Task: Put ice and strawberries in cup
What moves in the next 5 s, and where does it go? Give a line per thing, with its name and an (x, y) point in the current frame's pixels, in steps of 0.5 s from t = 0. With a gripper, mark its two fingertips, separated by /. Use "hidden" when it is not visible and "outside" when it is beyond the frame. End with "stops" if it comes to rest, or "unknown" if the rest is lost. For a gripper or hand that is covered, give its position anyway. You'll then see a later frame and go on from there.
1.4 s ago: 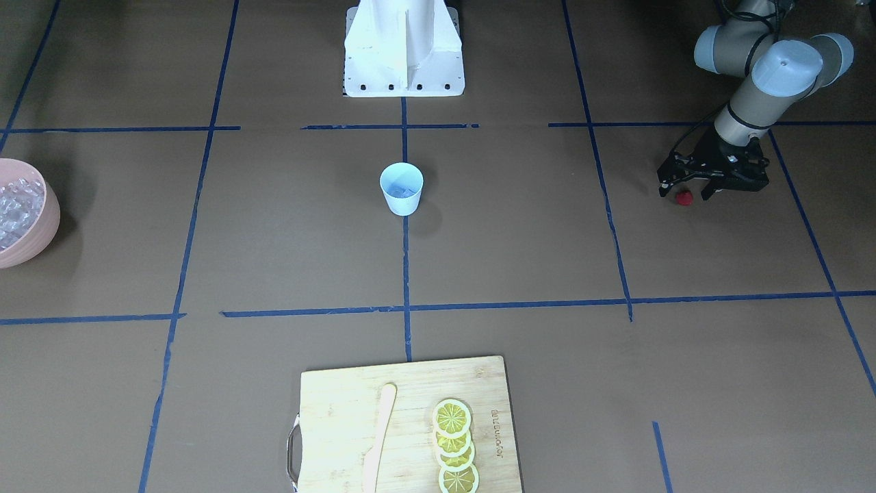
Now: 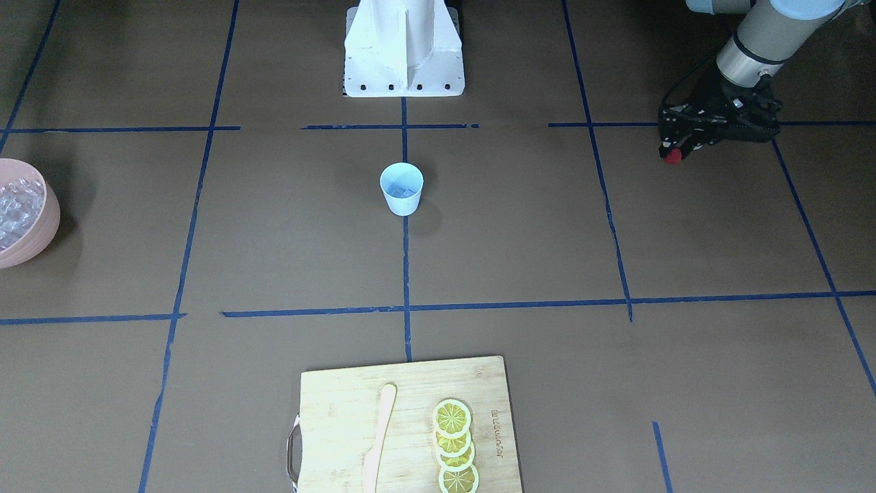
red strawberry: (673, 156) (577, 149) (491, 147) (429, 159) (404, 168) (402, 177) (402, 188) (401, 198) stops
black robot gripper: (664, 155)/(683, 157) (567, 149)/(587, 151) (481, 149)/(502, 150) (420, 160)/(440, 160) (395, 169)/(416, 169) (410, 175)/(439, 176) (443, 181)/(486, 183) (476, 186)/(533, 190) outside outside outside

